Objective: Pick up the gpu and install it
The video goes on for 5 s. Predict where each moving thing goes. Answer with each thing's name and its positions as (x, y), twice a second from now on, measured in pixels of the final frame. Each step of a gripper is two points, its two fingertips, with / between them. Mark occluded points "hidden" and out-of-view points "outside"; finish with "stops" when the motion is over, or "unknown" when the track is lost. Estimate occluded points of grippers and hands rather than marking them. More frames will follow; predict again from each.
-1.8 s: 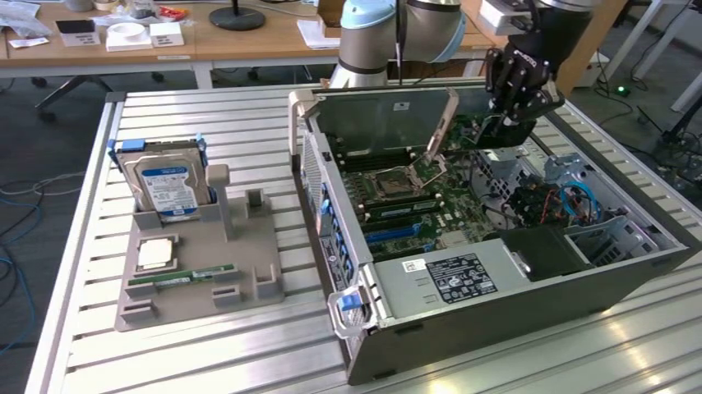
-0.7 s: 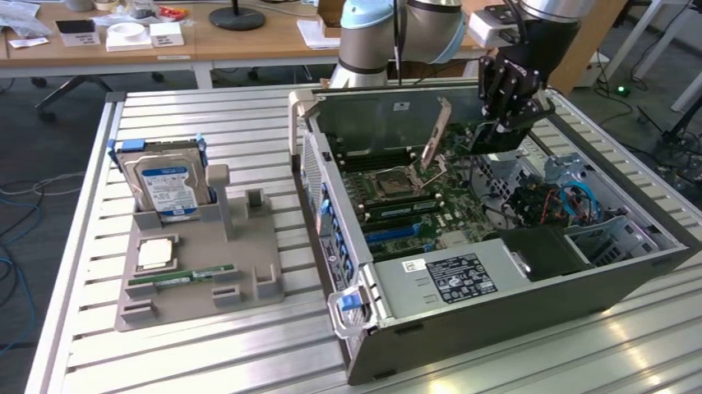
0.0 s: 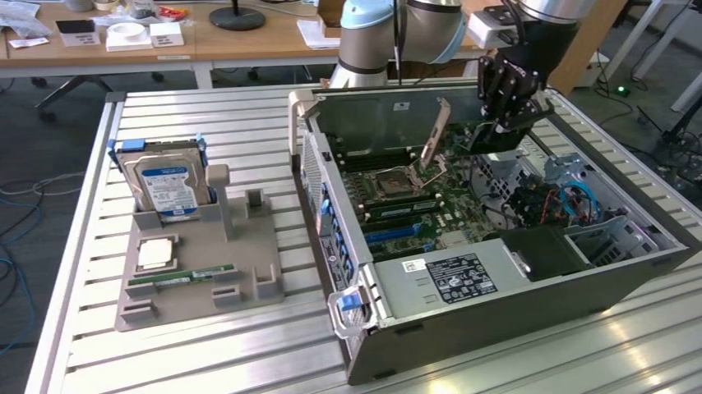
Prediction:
black graphics card with metal bracket: (474, 129) (472, 131) (469, 134) (465, 137) (463, 139) (461, 141) (459, 142) (458, 143) (456, 145) (453, 146) (449, 147)
gripper: (484, 133)/(490, 140) (483, 133)/(489, 141) (480, 137)/(485, 144) (476, 140)/(481, 148) (473, 142)/(479, 150) (473, 143)/(478, 151) (471, 145)/(477, 153) (469, 148)/(474, 155) (468, 148)/(473, 156) (465, 149)/(470, 157) (458, 151)/(463, 158)

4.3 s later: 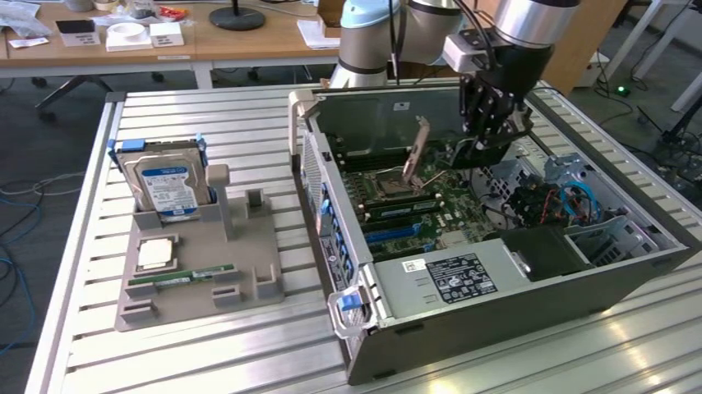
black graphics card with metal bracket: (455, 146) (451, 146) (446, 147) (441, 148) (438, 149) (436, 149) (432, 150) (427, 151) (424, 151) (421, 152) (417, 153)
gripper: (466, 149)/(472, 156) (461, 150)/(466, 158) (454, 151)/(459, 159) (451, 152)/(457, 160) (451, 152)/(456, 160) (450, 152)/(455, 160) (446, 153)/(451, 161) (441, 154)/(446, 162) (439, 154)/(444, 162) (436, 155)/(440, 163) (431, 155)/(435, 163)

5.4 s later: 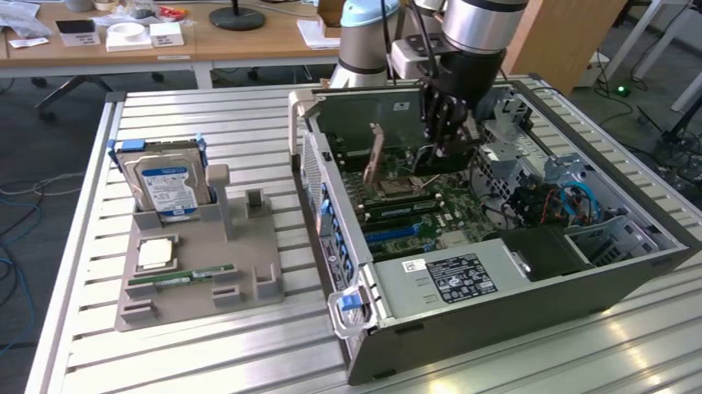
black graphics card with metal bracket: (414, 153) (411, 154) (408, 155) (405, 155) (405, 161) (406, 166) (406, 171) (407, 176) (407, 180) (406, 182) (403, 187)
gripper: (429, 155)/(433, 163) (425, 155)/(429, 163) (423, 156)/(427, 163) (420, 157)/(424, 165) (420, 161)/(425, 169) (423, 167)/(428, 175) (424, 173)/(428, 181) (424, 178)/(429, 186) (424, 182)/(428, 190) (423, 183)/(427, 191) (419, 187)/(424, 195)

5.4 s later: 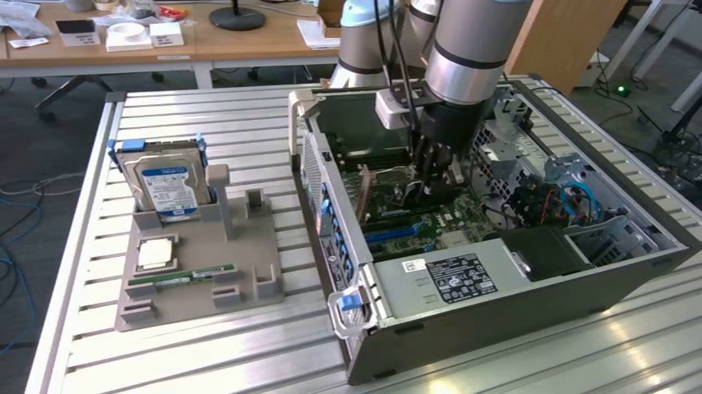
black graphics card with metal bracket: (401, 192) (400, 196) (399, 200) (398, 203) (397, 206) (396, 207) (394, 209) (393, 211) stops
gripper: (418, 190)/(422, 199) (416, 195)/(420, 203) (417, 199)/(421, 207) (416, 202)/(420, 211) (415, 204)/(419, 213) (412, 206)/(417, 214) (411, 209)/(415, 217) (410, 210)/(414, 218) stops

